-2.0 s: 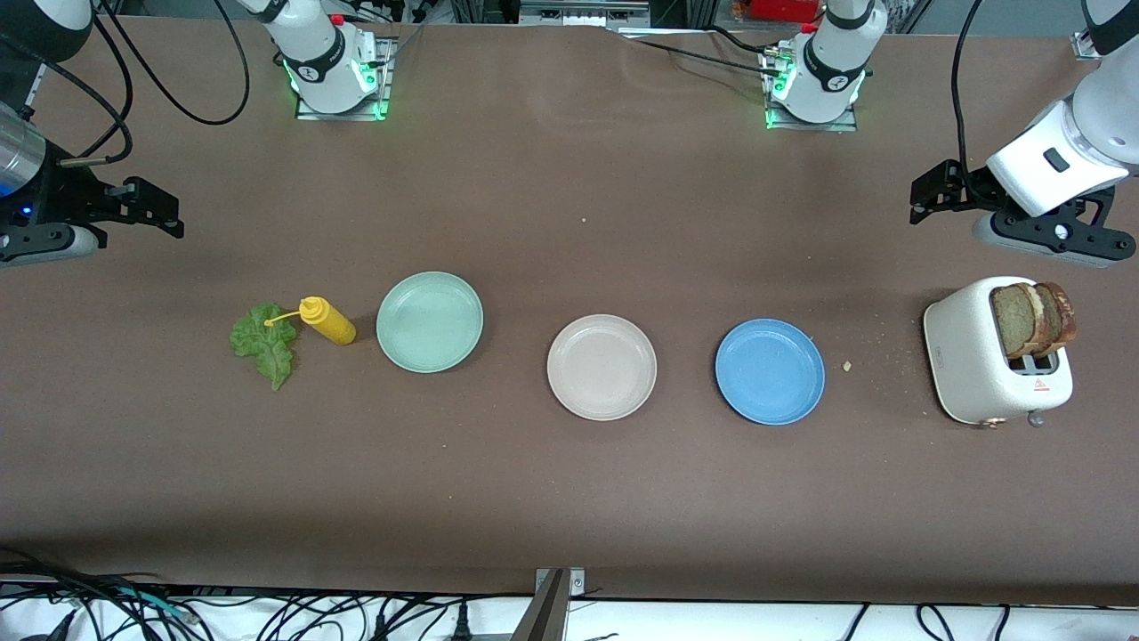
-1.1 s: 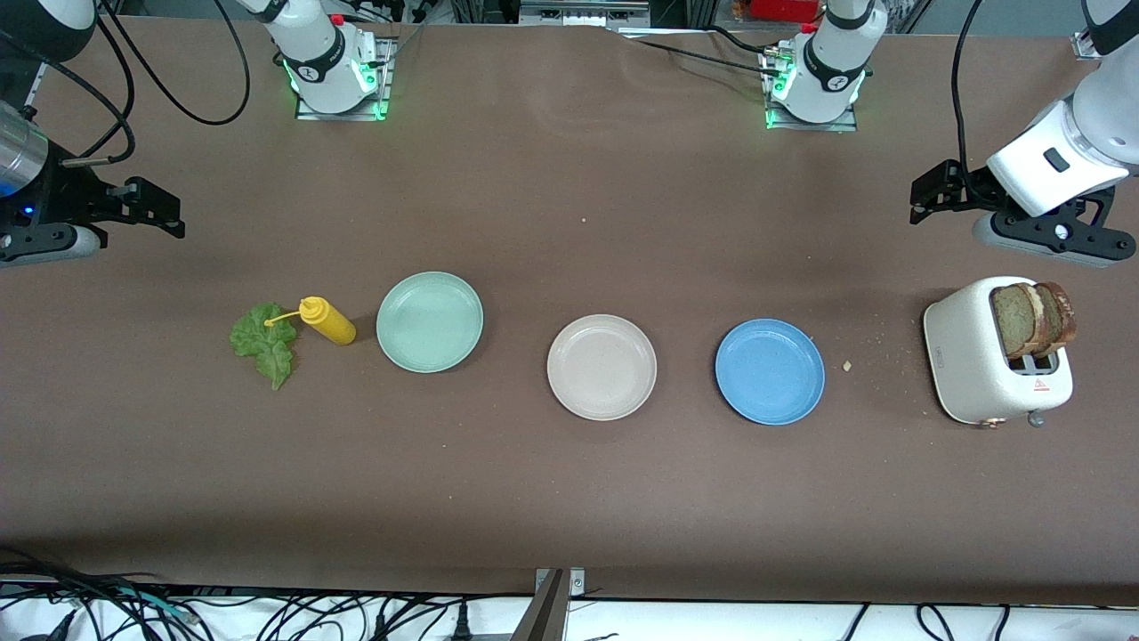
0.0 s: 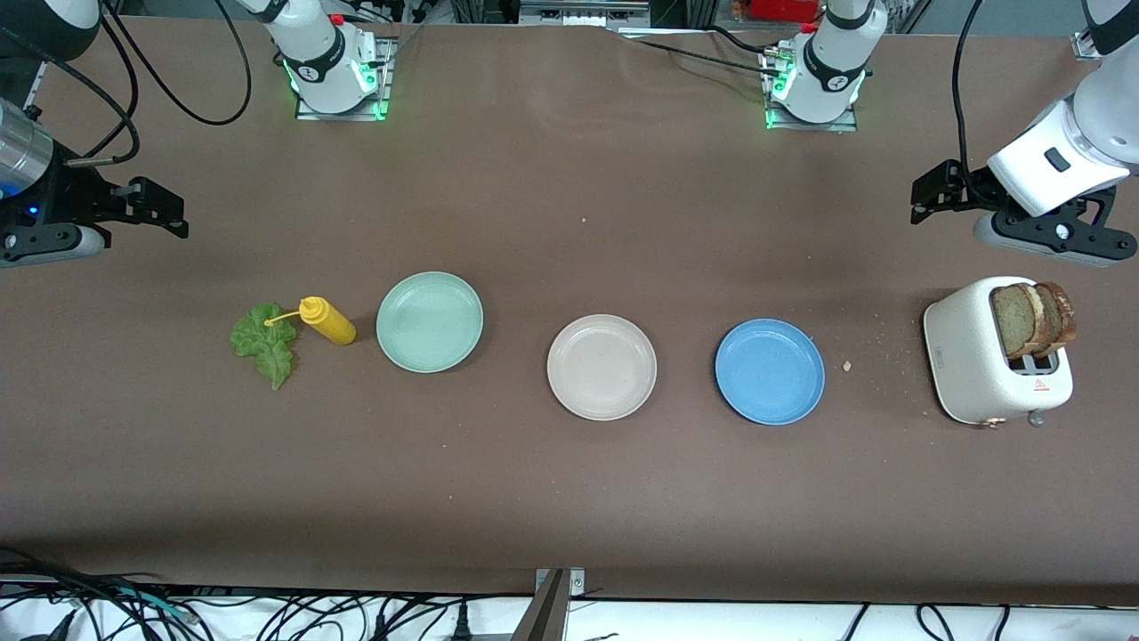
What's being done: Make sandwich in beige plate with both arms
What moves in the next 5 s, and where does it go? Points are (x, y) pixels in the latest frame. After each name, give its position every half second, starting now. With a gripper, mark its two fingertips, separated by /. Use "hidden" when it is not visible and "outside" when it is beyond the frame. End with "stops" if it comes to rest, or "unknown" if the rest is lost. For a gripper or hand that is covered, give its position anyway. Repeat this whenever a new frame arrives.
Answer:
robot's left gripper: (917, 216)/(988, 232) (918, 216)/(990, 232) (918, 216)/(990, 232) (918, 216)/(990, 232) (918, 216)/(990, 232) (922, 217)/(994, 232) (946, 224)/(1022, 237) (947, 225)/(1023, 237) (972, 237)/(1047, 245) (1014, 300)/(1082, 300) (995, 322)/(1056, 322)

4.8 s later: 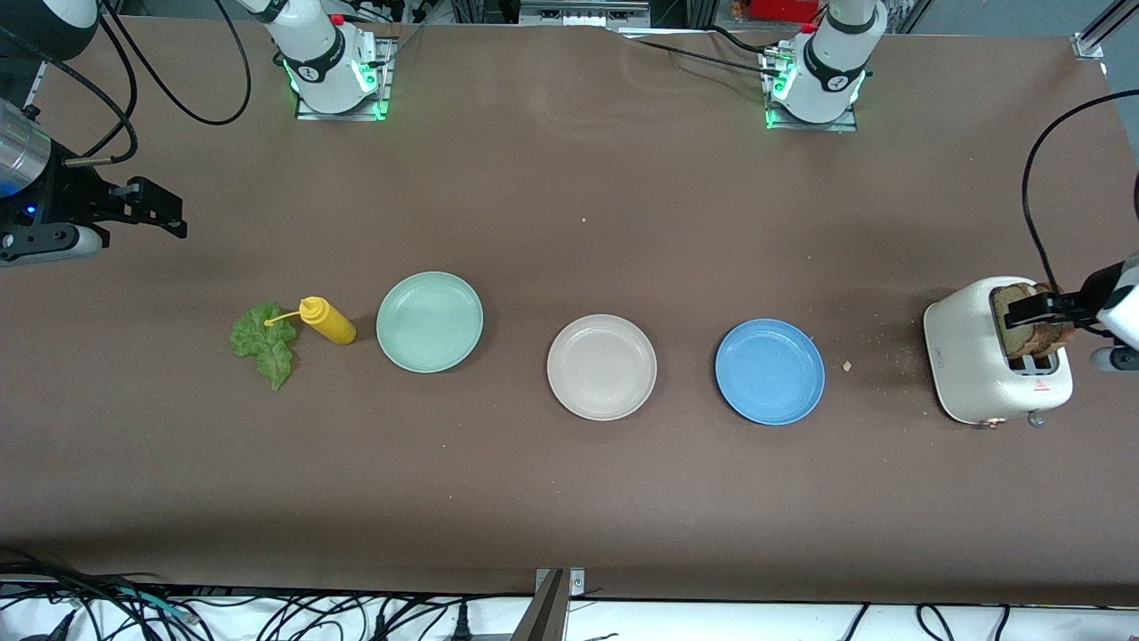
bread slice: (1020, 322) (1020, 322) (1020, 322) (1005, 318) (932, 314) (859, 310) (780, 321) (700, 336) (620, 350) (607, 357) (607, 363)
robot's left gripper: (1008, 321)/(1071, 320) (990, 316)/(1050, 317) (994, 306)/(1033, 306) (1030, 294)/(1037, 294) (1052, 281)/(1060, 282) (902, 285)/(908, 287) (741, 286)/(746, 288) (652, 333)/(656, 334) (626, 338)/(629, 339) (619, 345)/(622, 346) (619, 350)/(632, 359)

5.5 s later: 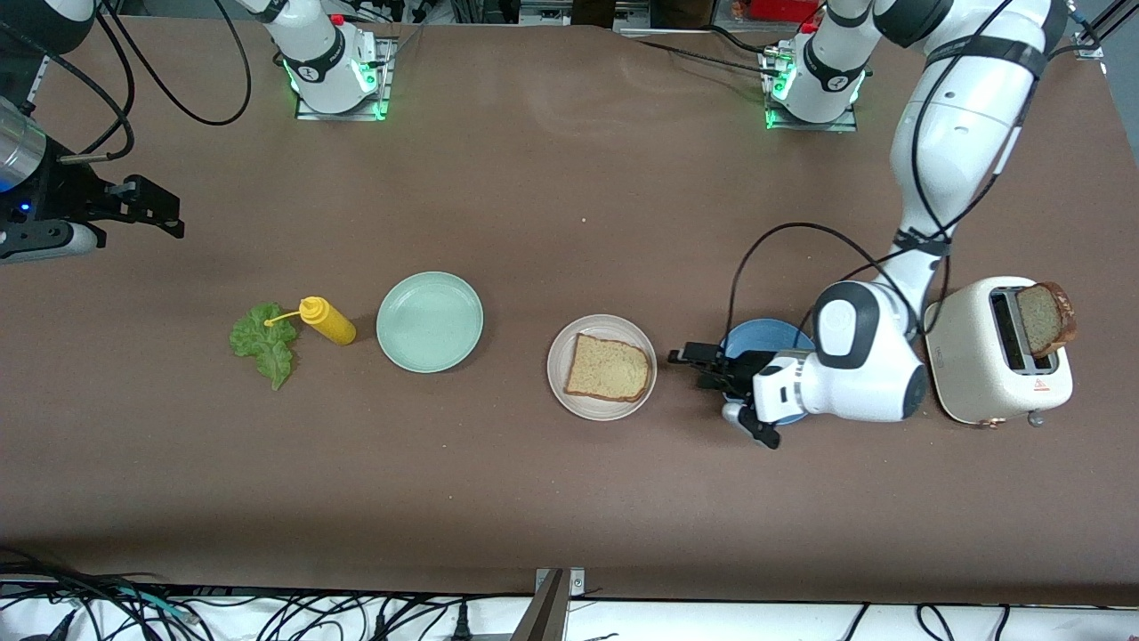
robot's left gripper: (670, 356)/(696, 379) (757, 358)/(792, 386) (832, 327)/(889, 349) (903, 251)/(975, 271) (922, 228)/(999, 244) (918, 202)/(993, 218) stops
robot's right gripper: (106, 240)/(178, 232) (107, 244)/(179, 236) (122, 240)/(191, 230) (144, 274)/(209, 264) (182, 336)/(237, 310) (221, 354)/(251, 307) (236, 364)/(248, 314) (286, 360)/(287, 312) (320, 344)/(315, 298) (331, 340)/(328, 296) (342, 335)/(340, 305)

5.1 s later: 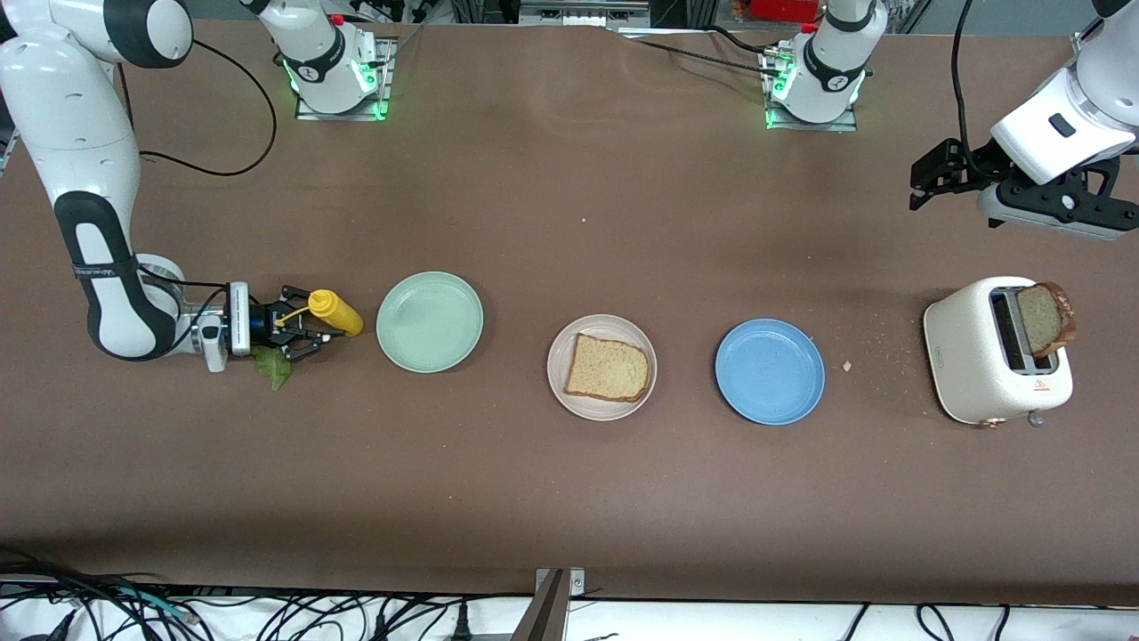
yellow mustard bottle: (333, 312) (334, 321) (341, 332) (400, 313) (462, 292) (510, 290) (517, 316) (522, 336) (523, 342) (509, 343) (458, 346)
robot's right gripper: (343, 331)/(342, 309) (344, 332)/(343, 319) (336, 334)/(336, 320) (370, 312)/(373, 298) (437, 282)/(443, 269) (486, 280)/(491, 268) (489, 311)/(494, 300) (493, 335)/(498, 325) (497, 336)/(501, 326) (481, 342)/(486, 332) (434, 329)/(439, 316)

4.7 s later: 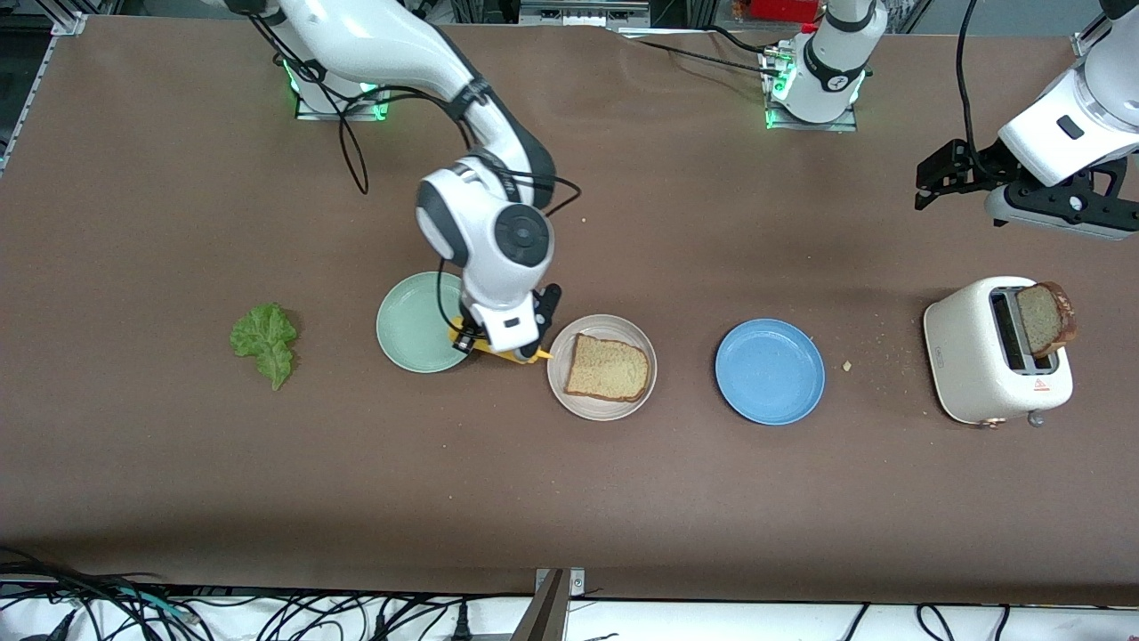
yellow mustard bottle: (496, 344) (430, 348) (364, 353) (340, 351) (335, 342) (333, 336) (335, 332) (338, 328) stops
robot's right gripper: (464, 337)/(470, 326) (407, 336)/(411, 323) (343, 349)/(344, 336) (333, 351)/(332, 340) (344, 345)/(341, 334) (339, 339)/(336, 329) (345, 339)/(342, 329) (354, 347)/(347, 320) (340, 360)/(329, 315) (287, 364)/(277, 317) (237, 386)/(229, 339)

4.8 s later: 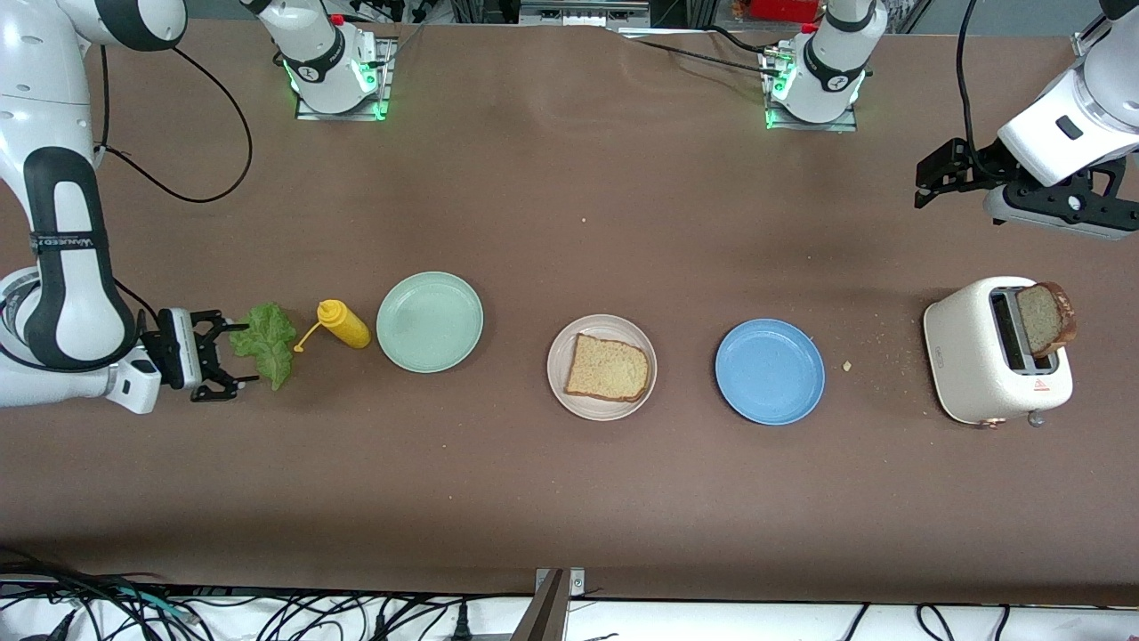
green lettuce leaf: (265, 342) (265, 342) (265, 342) (266, 349) (260, 348) (264, 313) (331, 284) (469, 314) (569, 358) (621, 362) (623, 356)
robot's right gripper: (256, 375)/(247, 328) (235, 392)/(228, 346) (254, 386)/(248, 342) (254, 365)/(251, 348) (235, 346)/(234, 344) (231, 308)/(231, 306) (295, 262)/(295, 260) (453, 301)/(454, 299) (557, 355)/(558, 354) (615, 354)/(616, 353) (608, 347)/(609, 346)

